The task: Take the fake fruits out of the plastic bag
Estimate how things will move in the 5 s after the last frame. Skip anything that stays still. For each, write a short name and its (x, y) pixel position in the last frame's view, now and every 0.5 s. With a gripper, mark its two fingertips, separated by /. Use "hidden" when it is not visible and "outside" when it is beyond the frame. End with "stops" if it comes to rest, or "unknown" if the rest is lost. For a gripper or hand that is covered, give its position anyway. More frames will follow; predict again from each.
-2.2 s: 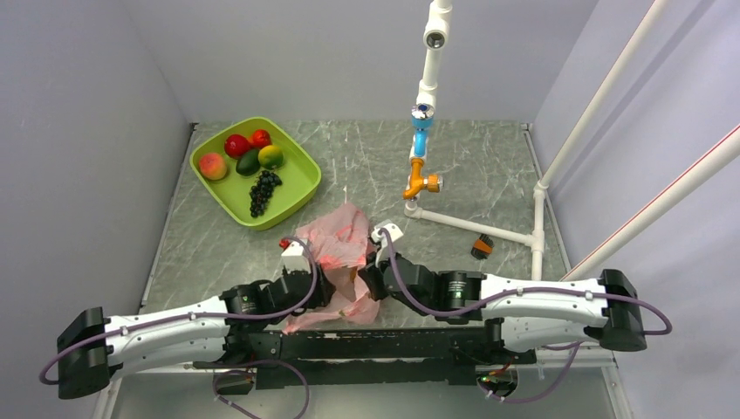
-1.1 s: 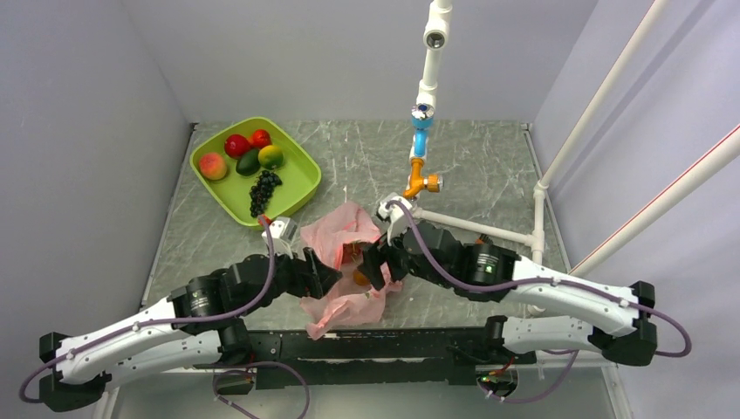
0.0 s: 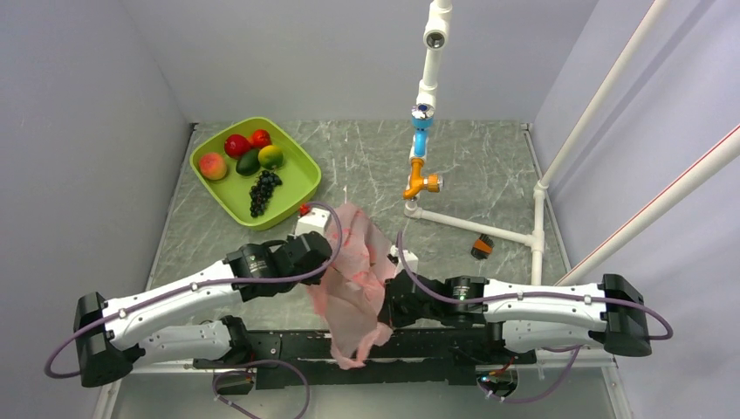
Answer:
pink plastic bag: (353, 278) (346, 258) (348, 260) (348, 256) (351, 258) stops
brown kiwi fruit: hidden hidden hidden hidden hidden hidden hidden hidden (335, 279) (311, 243) (277, 181)
robot's left gripper: (311, 264)/(319, 266) (286, 237)/(297, 239) (288, 262)/(307, 274) (342, 291)/(351, 300) (343, 265)/(363, 275) (353, 251)/(381, 262) (358, 255)/(374, 261) (352, 248)/(362, 252) (332, 280)/(341, 285) (303, 243)/(314, 249) (259, 173)/(272, 174)
robot's right gripper: (379, 317)/(380, 316) (380, 291)/(380, 291) (384, 294)/(384, 294) (378, 288)/(379, 288) (378, 289)/(378, 289) (381, 292)/(382, 292) (388, 298)/(389, 298) (391, 299)/(391, 299) (394, 294)/(394, 294) stops

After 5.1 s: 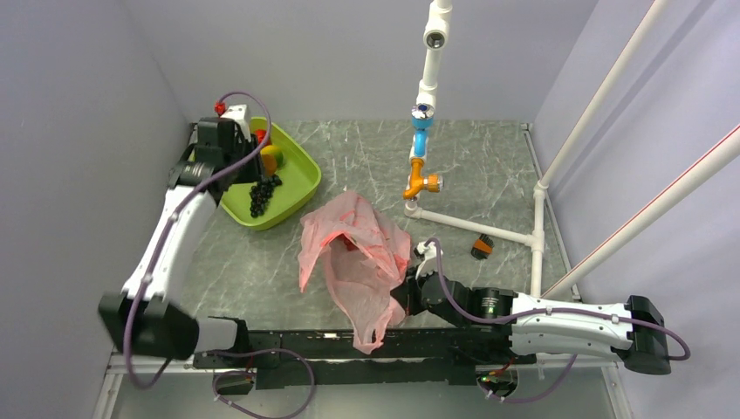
brown kiwi fruit: (267, 163) hidden hidden hidden hidden (236, 182) stops
robot's left gripper: (252, 171)/(264, 170) (236, 188)/(247, 186) (225, 195)/(253, 188) (261, 177)/(290, 181) (294, 237)/(311, 248) (340, 271)/(356, 284) (355, 253)/(372, 264) (340, 260)/(354, 264) (336, 245)/(364, 245) (342, 241)/(361, 240) (324, 250)/(344, 250)
robot's right gripper: (392, 291)/(392, 291) (388, 290)/(389, 290) (388, 290)/(388, 290) (390, 288)/(390, 288) (390, 288)/(390, 288) (384, 287)/(385, 286) (385, 284)/(385, 284) (383, 286)/(383, 285) (381, 287)/(382, 286) (384, 290)/(384, 290) (381, 320)/(381, 320)

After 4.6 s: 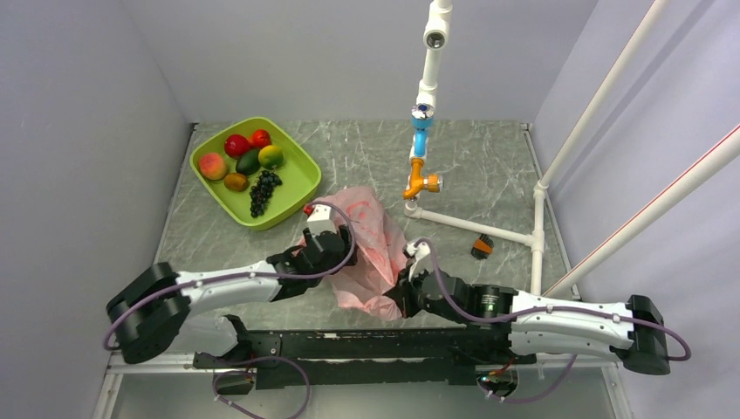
pink plastic bag: (360, 252) (356, 257) (352, 263) (350, 266) (344, 261) (342, 265) (344, 264) (347, 261) (350, 258) (352, 257) (356, 255)
red grape bunch: hidden hidden hidden hidden hidden hidden hidden hidden (346, 262) (315, 236) (279, 198)
robot's left gripper: (334, 247)/(355, 245) (328, 253)/(345, 254) (333, 265)/(347, 270) (332, 272)/(347, 276) (332, 269)/(347, 274) (332, 257)/(344, 258) (339, 248)/(364, 247) (347, 247)/(354, 248) (342, 255)/(348, 257) (318, 252)/(323, 255) (275, 171)/(282, 172)
robot's right gripper: (384, 295)/(384, 295) (378, 320)/(378, 319) (365, 291)/(391, 277) (357, 277)/(387, 253) (353, 241)/(354, 241) (344, 243)/(344, 242) (362, 249)/(362, 248) (374, 261)/(375, 261) (375, 260)/(376, 260) (374, 260)/(374, 259) (385, 251)/(385, 251)

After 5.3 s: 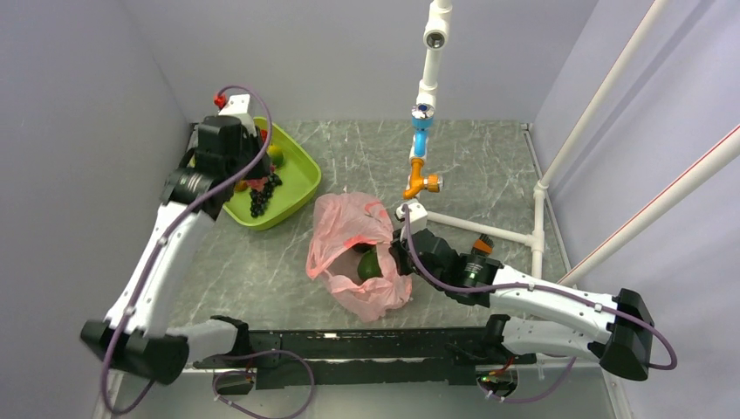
pink plastic bag: (358, 255) (354, 258) (347, 262) (340, 266) (350, 274) (351, 273) (349, 270) (349, 261) (356, 254) (371, 254) (370, 263)
red grape bunch: (259, 177) (265, 184) (272, 190) (279, 197) stops
robot's left gripper: (263, 160)/(269, 159) (279, 182)/(284, 181) (259, 180)/(285, 177) (306, 218)/(323, 230) (345, 310)/(358, 321) (334, 296)/(352, 300) (344, 277)/(365, 283) (349, 279)/(362, 281) (354, 254)/(380, 255) (366, 255)/(382, 256) (351, 254)/(354, 254)
robot's right gripper: (390, 249)/(391, 249) (391, 251)/(391, 251) (381, 252)/(384, 250) (360, 271)/(390, 251) (383, 309)/(392, 304) (380, 300)/(399, 291) (372, 281)/(394, 271) (377, 268)/(378, 268) (376, 271)/(376, 271) (385, 274)/(386, 274) (389, 296)/(390, 296)

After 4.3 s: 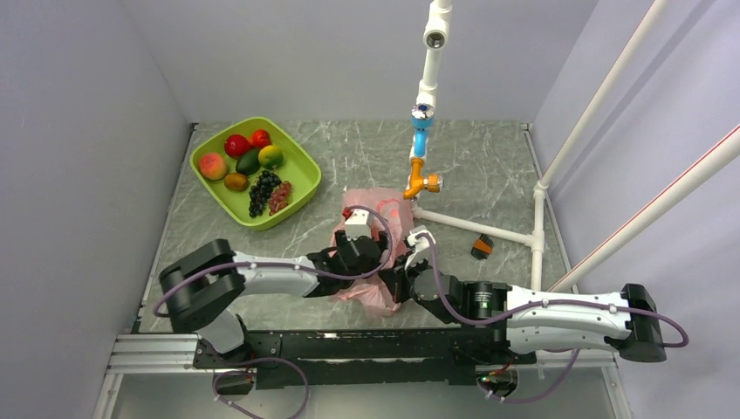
pink plastic bag: (371, 250) (370, 259) (369, 268) (361, 259) (357, 259) (355, 259) (352, 248) (347, 254) (341, 256) stops
robot's left gripper: (362, 251)/(390, 253) (362, 258)/(367, 258) (346, 265)/(352, 266) (322, 263)/(347, 273) (304, 256)/(337, 269) (315, 237)/(317, 237) (299, 246)/(299, 246) (304, 260)/(306, 260) (316, 270)/(327, 280) (341, 273)/(348, 276) (332, 249)/(359, 253)
robot's right gripper: (379, 272)/(380, 272) (391, 281)/(392, 281) (386, 305)/(386, 304) (354, 284)/(354, 283) (362, 287)/(387, 265) (381, 316)/(403, 309) (402, 281)/(421, 281) (391, 298)/(400, 295) (377, 285)/(377, 285) (372, 283)/(372, 283) (362, 293)/(363, 293)

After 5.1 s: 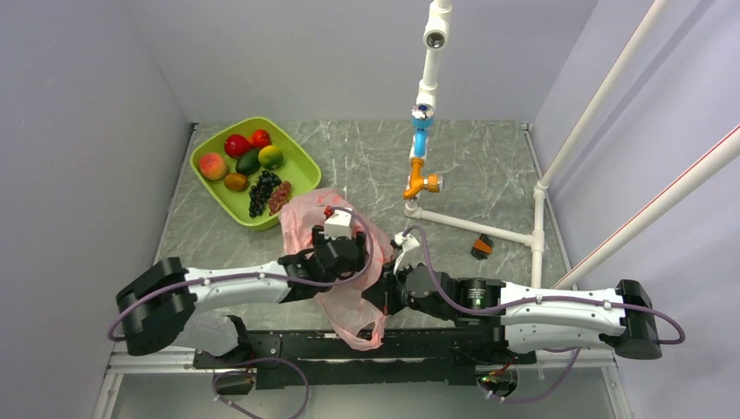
pink plastic bag: (341, 262) (358, 254) (361, 257) (360, 257) (360, 255) (355, 255) (354, 255) (352, 255) (350, 255) (347, 256) (343, 260)
green avocado: hidden hidden hidden (342, 270) (298, 214) (258, 165) (256, 180) (256, 198) hidden (252, 213) (252, 213)
robot's left gripper: (335, 245)/(362, 249) (356, 237)/(384, 241) (359, 239)/(378, 243) (349, 258)/(365, 267) (285, 206)/(307, 210) (242, 164)/(264, 161) (247, 180)/(267, 177) (231, 183)/(263, 177) (239, 179)/(269, 175) (298, 223)/(319, 232) (340, 269)/(351, 276)
robot's right gripper: (362, 294)/(363, 293) (372, 296)/(372, 295) (386, 300)/(386, 299) (393, 291)/(393, 291) (393, 288)/(393, 288) (391, 289)/(392, 288) (382, 289)/(383, 288) (382, 288)/(382, 288) (380, 291)/(380, 290) (369, 291)/(369, 291) (355, 295)/(355, 294)

